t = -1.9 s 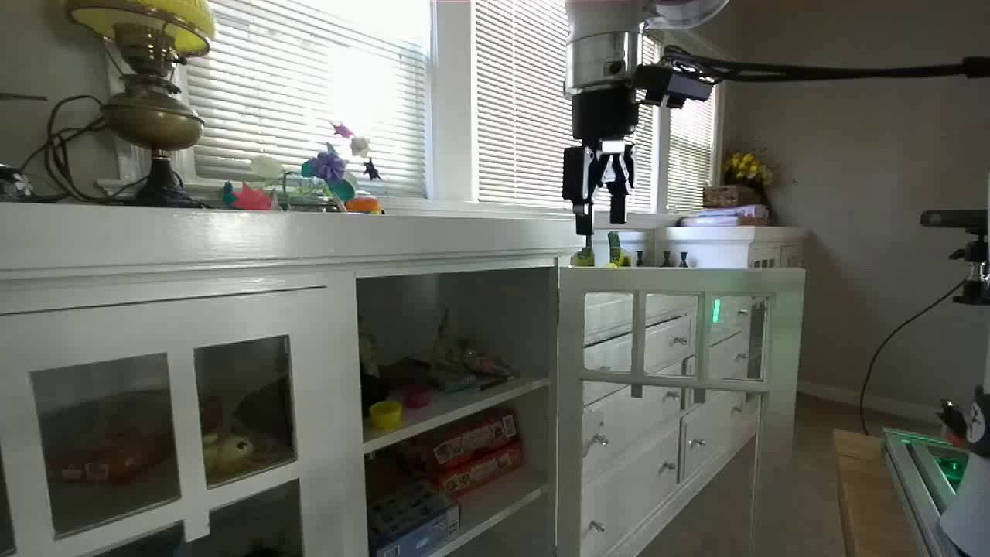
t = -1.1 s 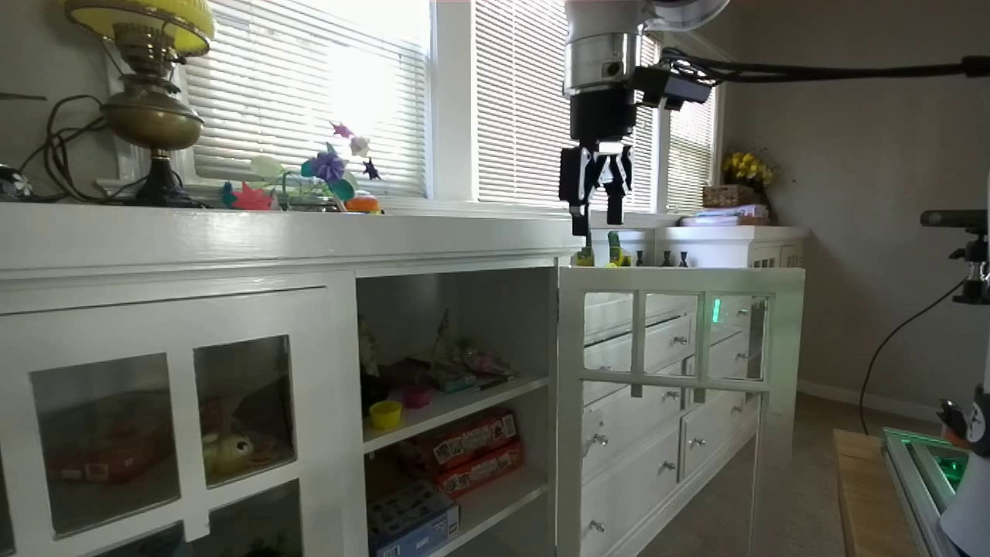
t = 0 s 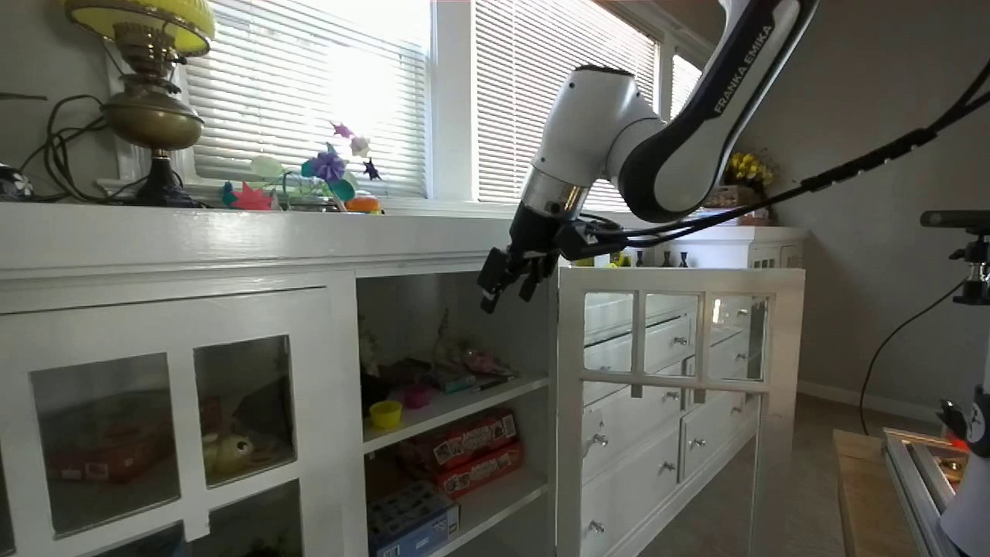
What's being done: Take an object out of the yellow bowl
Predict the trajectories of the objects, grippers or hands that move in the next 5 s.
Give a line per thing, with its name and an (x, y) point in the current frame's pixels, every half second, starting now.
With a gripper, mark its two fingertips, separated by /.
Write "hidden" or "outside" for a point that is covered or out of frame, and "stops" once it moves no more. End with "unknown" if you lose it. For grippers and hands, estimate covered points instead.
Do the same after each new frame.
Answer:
gripper: (521, 299)/(486, 310) (493, 298)/(453, 312) (485, 310)/(444, 324) (476, 343)/(433, 356) (449, 374)/(406, 389) (427, 385)/(383, 400) (418, 390)/(375, 405) (406, 399)/(375, 410) (393, 404)/(385, 406) (393, 401)/(388, 402) (394, 390)/(389, 392)

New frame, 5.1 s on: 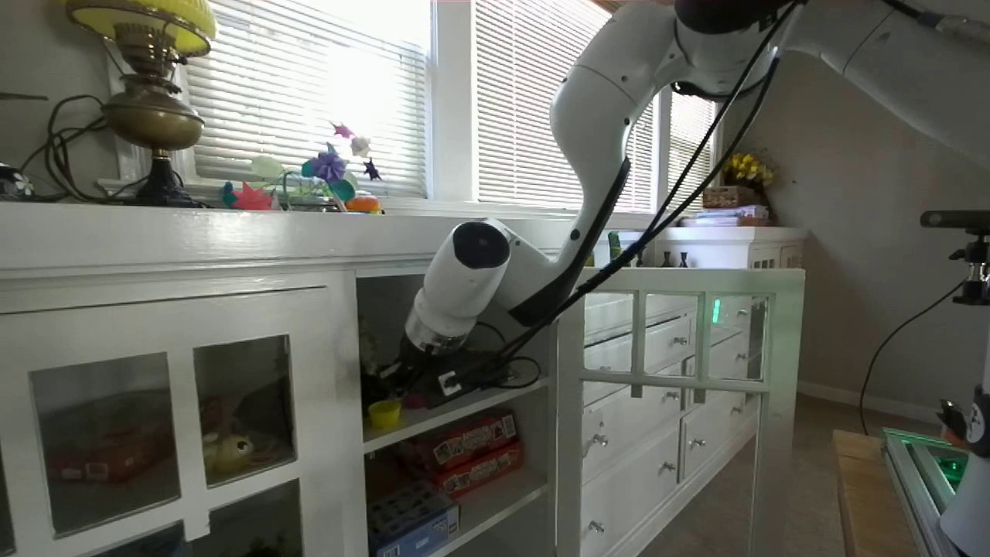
gripper: (403, 391)/(398, 392) (454, 370)/(450, 372) (458, 382)/(454, 384) (467, 386)/(462, 387) (460, 383)/(456, 384) (451, 383)/(447, 384) (437, 392)/(433, 393) (429, 397)/(425, 398) (441, 395)/(426, 400) (447, 377)/(411, 390) (481, 364)/(446, 391)

